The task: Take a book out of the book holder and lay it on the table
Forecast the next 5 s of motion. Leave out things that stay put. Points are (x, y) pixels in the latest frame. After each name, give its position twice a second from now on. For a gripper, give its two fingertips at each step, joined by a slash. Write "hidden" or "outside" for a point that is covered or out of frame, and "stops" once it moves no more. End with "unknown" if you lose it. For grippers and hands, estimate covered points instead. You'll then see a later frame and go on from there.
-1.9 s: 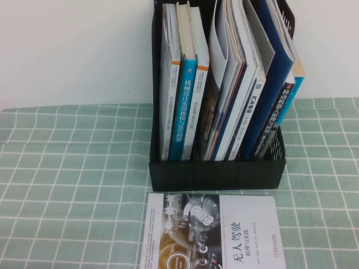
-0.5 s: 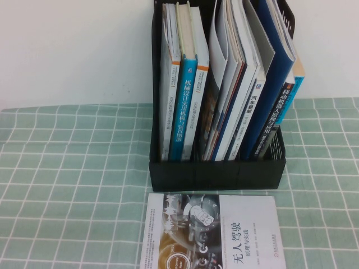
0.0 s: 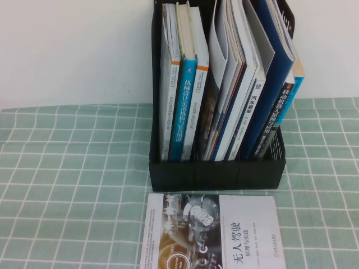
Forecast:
dark blue folder: (266, 76) (266, 76) (266, 76) (266, 76) (266, 76) (265, 76) (253, 76) (237, 76) stops
black-spined book: (269, 98) (269, 98) (269, 98) (269, 98) (269, 98) (269, 98) (260, 96) (247, 94) stops
robot's left gripper: outside outside outside (20, 23)/(21, 23) (286, 73)/(286, 73) outside (305, 92)/(305, 92) (277, 88)/(278, 88) (280, 80)/(280, 80) (280, 76)/(280, 76) (280, 75)/(280, 75)
robot's right gripper: outside outside outside outside outside outside outside outside (317, 105)/(338, 92) (284, 104)/(303, 92) (269, 97)/(289, 89)

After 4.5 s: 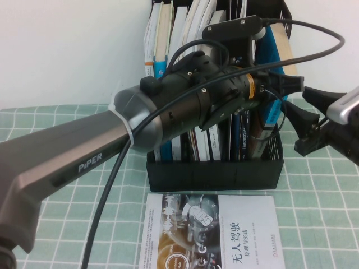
blue and grey book: (270, 88) (270, 88) (270, 87) (279, 71) (305, 33) (275, 14) (208, 111) (201, 159) (210, 188) (213, 203) (211, 232)
dark blue folder: (237, 76) (237, 76) (237, 76) (243, 75) (258, 75) (273, 77) (278, 78) stops
black-spined book: (247, 94) (247, 94) (247, 94) (252, 95) (263, 96) (277, 99) (281, 101) stops
robot's left gripper: (280, 76)/(280, 76) (280, 75)/(280, 75) (280, 75)/(280, 75) (287, 25)/(287, 25) outside outside outside (125, 172)/(125, 172) (119, 179)/(119, 179) (122, 185)/(122, 185) (123, 204)/(123, 204)
robot's right gripper: (284, 104)/(303, 92) (269, 97)/(289, 89) (271, 89)/(280, 86) (273, 84)/(283, 80) outside outside (213, 101)/(217, 77) (183, 172)/(183, 156) (177, 213)/(177, 199) (172, 245)/(172, 231) outside/(169, 248)

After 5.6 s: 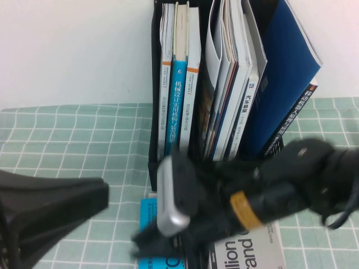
robot's left gripper: (108, 190)/(108, 191) (55, 202)/(55, 202) (80, 236)/(80, 236) (95, 239)/(95, 239) (95, 239)/(95, 239) (95, 239)/(95, 239) (31, 214)/(31, 214) outside outside stops
robot's right gripper: (131, 263)/(132, 248) (263, 24)/(263, 24) outside outside outside outside stops

